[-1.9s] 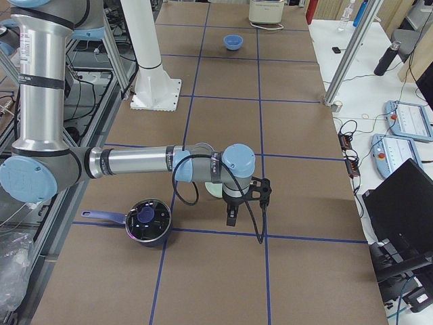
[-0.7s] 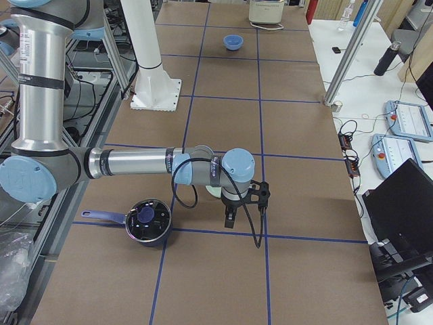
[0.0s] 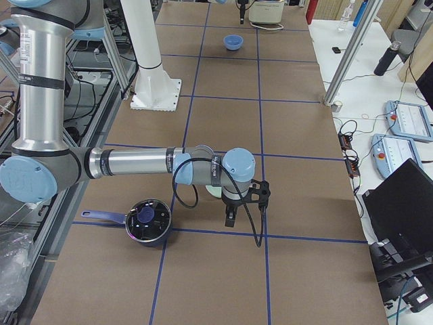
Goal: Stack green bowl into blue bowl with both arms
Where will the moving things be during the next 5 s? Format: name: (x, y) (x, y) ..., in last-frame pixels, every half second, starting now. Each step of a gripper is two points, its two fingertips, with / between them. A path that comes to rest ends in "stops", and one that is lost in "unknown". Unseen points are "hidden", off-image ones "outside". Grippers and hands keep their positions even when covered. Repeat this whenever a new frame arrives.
blue bowl: (233, 42) (233, 42) (233, 42) (233, 42) (233, 42) (234, 43) (240, 48) (246, 53) (250, 61) (245, 75) (241, 84)
robot's left gripper: (241, 20)/(240, 24) (236, 27)/(235, 30) (232, 33)/(231, 36) (232, 35)/(231, 38) (232, 36)/(231, 38) (233, 38)/(233, 39) (237, 40)/(237, 40) (245, 44)/(245, 44) (244, 58)/(245, 58) (240, 71)/(240, 71) (237, 83)/(237, 83)

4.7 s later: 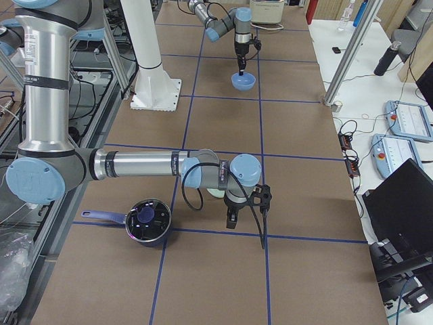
blue bowl: (243, 81) (240, 86) (237, 92) stops
robot's left gripper: (239, 76)/(239, 77) (236, 85)/(236, 85) (234, 88)/(234, 88) (236, 81)/(236, 84) (248, 57)/(248, 61) (260, 37)/(259, 41) (263, 25)/(260, 30) stops
robot's right gripper: (232, 200)/(230, 223) (232, 200)/(229, 223) (232, 200)/(229, 223) (233, 198)/(231, 221) (241, 190)/(243, 213) (243, 181)/(248, 202) (229, 185)/(235, 205) (216, 188)/(223, 205) (216, 191)/(223, 205) (219, 190)/(225, 203) (222, 192)/(227, 201)

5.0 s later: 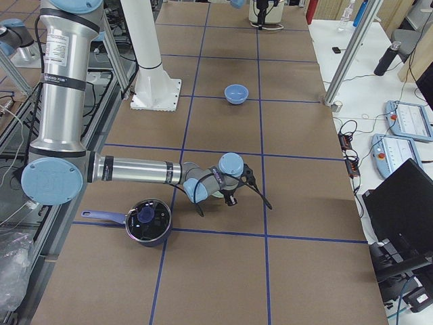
green bowl: (219, 186) (221, 183) (223, 181) hidden hidden hidden hidden (239, 83) (238, 85) (235, 89) (236, 89)
robot's right gripper: (222, 191)/(227, 201) (226, 193)/(228, 197) (229, 190)/(230, 191) (232, 182)/(232, 183) (245, 153)/(245, 154) (248, 124)/(248, 125) (248, 103)/(248, 104) (241, 93)/(241, 94) (238, 93)/(238, 94) stops

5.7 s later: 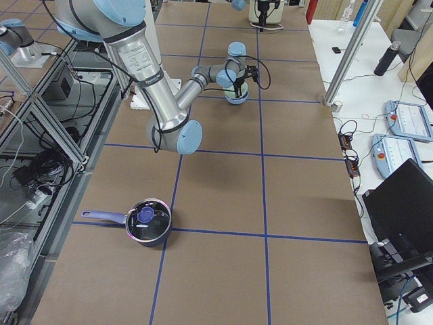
robot's left gripper: (262, 26)/(260, 32) (262, 27)/(260, 32) (262, 27)/(259, 32) (262, 27)/(259, 32) (262, 27)/(259, 32) (262, 27)/(259, 32) (263, 27)/(260, 32) (263, 27)/(260, 32) (266, 20)/(263, 26) (267, 5)/(264, 11) outside
robot's right gripper: (237, 97)/(237, 97) (237, 96)/(237, 97) (238, 97)/(239, 98) (239, 98)/(239, 98) (239, 97)/(239, 99) (238, 93)/(240, 101) (240, 86)/(243, 99) (245, 84)/(249, 97) (257, 93)/(260, 108) (268, 103)/(270, 119) (265, 118)/(266, 134)

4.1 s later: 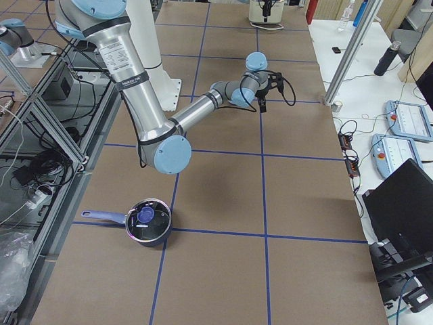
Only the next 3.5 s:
robot's left gripper: (267, 16)/(264, 22) (267, 2)/(264, 7) outside outside outside stops
robot's right gripper: (261, 96)/(263, 111) (270, 108)/(271, 124) (260, 127)/(261, 142) (247, 161)/(245, 178) (245, 184)/(244, 205) (241, 197)/(238, 219) (241, 200)/(238, 223) (244, 207)/(242, 230)

